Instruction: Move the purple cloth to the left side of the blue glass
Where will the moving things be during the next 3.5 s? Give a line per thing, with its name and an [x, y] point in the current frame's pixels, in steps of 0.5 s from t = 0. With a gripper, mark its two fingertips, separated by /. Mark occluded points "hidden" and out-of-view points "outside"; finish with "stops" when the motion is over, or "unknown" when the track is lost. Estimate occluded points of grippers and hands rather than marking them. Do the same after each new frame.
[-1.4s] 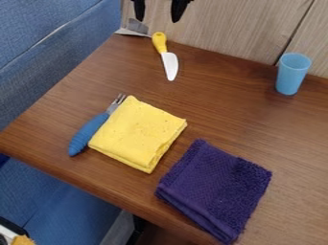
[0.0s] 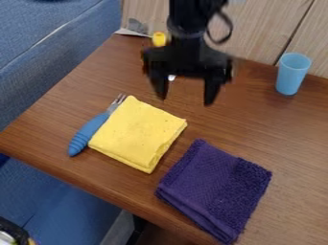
purple cloth: [215, 189] [215, 189] [220, 189] [234, 163] [244, 120] [248, 92] [245, 86] [243, 81]
blue plastic glass: [292, 73] [292, 73] [292, 73] [292, 73] [292, 73] [295, 64] [296, 60] [298, 58]
black robot gripper: [162, 99]/[208, 105] [159, 152]/[204, 168] [164, 183]/[208, 206] [184, 162]/[226, 179] [201, 123]/[239, 134] [210, 98]/[247, 104] [207, 90]/[243, 95] [204, 83]/[239, 87]

